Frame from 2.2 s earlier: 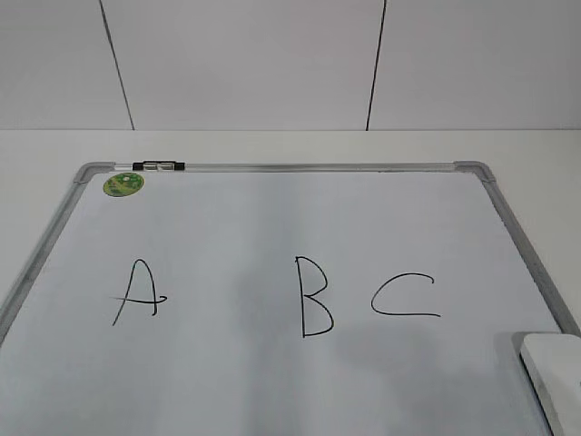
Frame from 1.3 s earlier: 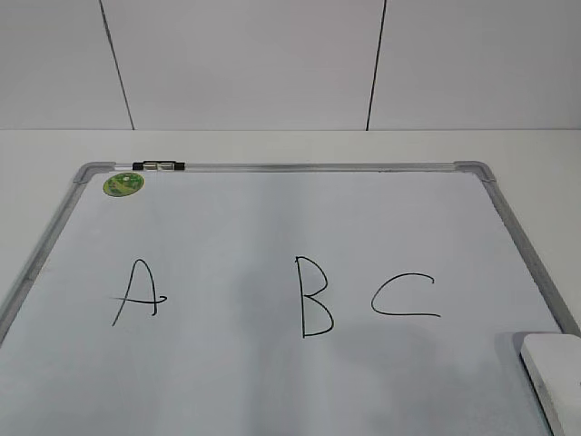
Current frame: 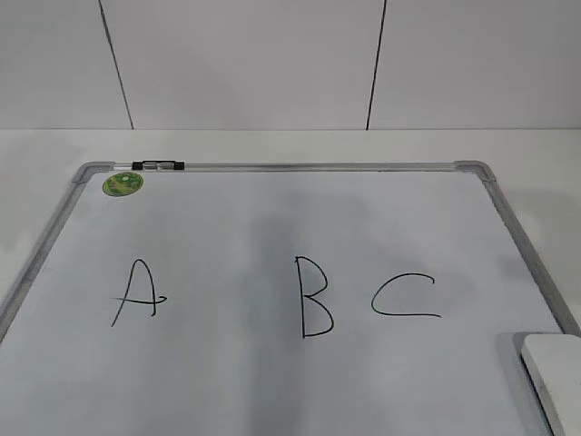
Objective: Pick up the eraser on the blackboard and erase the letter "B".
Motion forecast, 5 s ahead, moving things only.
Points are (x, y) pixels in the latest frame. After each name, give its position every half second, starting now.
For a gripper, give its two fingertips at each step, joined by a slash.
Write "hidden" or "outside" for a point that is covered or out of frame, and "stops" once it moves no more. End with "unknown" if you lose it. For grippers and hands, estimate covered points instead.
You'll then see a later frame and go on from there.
robot's left gripper: outside/(8, 200) (40, 233)/(62, 234) (57, 237)/(78, 239) (64, 252)/(83, 253) (66, 251)/(83, 252) (78, 252)/(80, 252) stops
robot's right gripper: outside outside outside outside outside outside outside outside outside outside (567, 406)/outside

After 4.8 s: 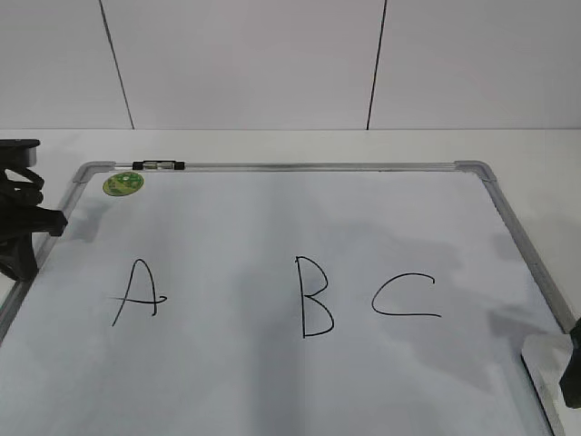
white eraser: (570, 394) (570, 394) (570, 394) (570, 394) (570, 394) (571, 393) (570, 342) (481, 298) (375, 259) (339, 282) (333, 285)
robot's right gripper: (574, 399)/outside (559, 409)/outside (548, 405)/outside (543, 416)/outside (552, 419)/outside (555, 419)/outside (553, 349)/outside (518, 283)/(578, 280) (343, 257)/(394, 245) (307, 278)/(351, 266) (298, 292)/(342, 278)

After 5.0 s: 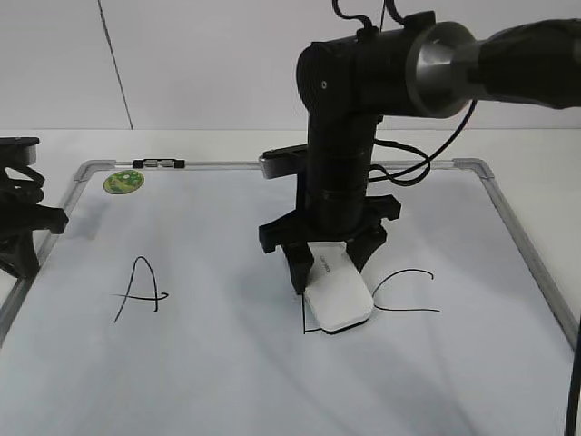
white eraser: (333, 285) (302, 302) (300, 295) (337, 265) (335, 267) (274, 294) (284, 282) (338, 241) (363, 225) (373, 141) (432, 159)
robot's right gripper: (298, 292)/(342, 278) (266, 314)/(310, 297) (276, 300)/(320, 292) (317, 271)/(360, 269) (302, 271)/(346, 267) (239, 293)/(284, 280) (237, 288)/(282, 277) (314, 238)/(355, 237) (339, 222)/(380, 224) (344, 135)/(387, 137) (404, 154)/(450, 153)

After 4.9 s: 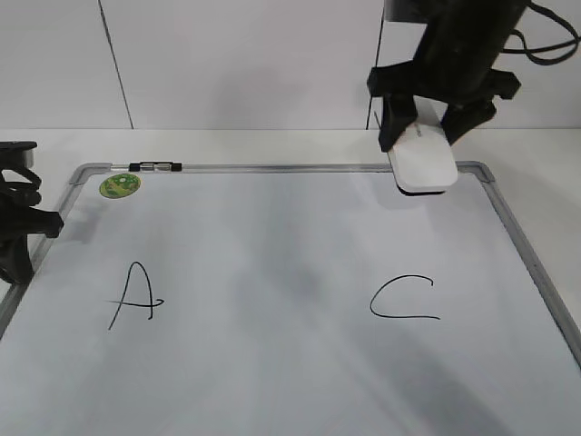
white eraser: (418, 148) (505, 214) (516, 253) (519, 251) (519, 256) (519, 263) (516, 267) stops
robot's left gripper: (77, 258)/(78, 258) (77, 259)/(78, 259) (77, 260)/(79, 260) (78, 260)/(79, 260) (78, 260)/(79, 260) (78, 260)/(80, 260) (79, 260)/(80, 260) (79, 260)/(80, 260) (79, 260)/(81, 260) (77, 249)/(89, 249) (41, 222)/(65, 224)
robot's right gripper: (389, 144)/(434, 143) (475, 209)/(524, 211) (485, 252)/(535, 253) (493, 255)/(542, 256) (489, 267)/(536, 266) (491, 267)/(539, 266) (490, 267)/(540, 266) (482, 223)/(535, 222) (480, 152)/(534, 155) (480, 141)/(535, 145) (474, 139)/(529, 145)

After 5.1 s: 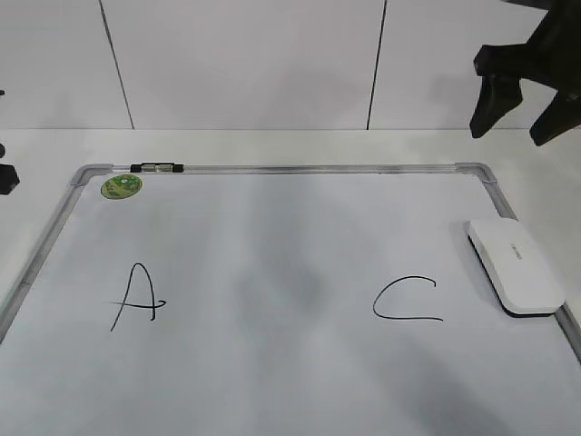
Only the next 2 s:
robot's left gripper: (20, 217)/(45, 220) outside/(15, 179) outside outside outside
robot's right gripper: (478, 131)/(533, 137) (539, 94)/outside outside outside outside

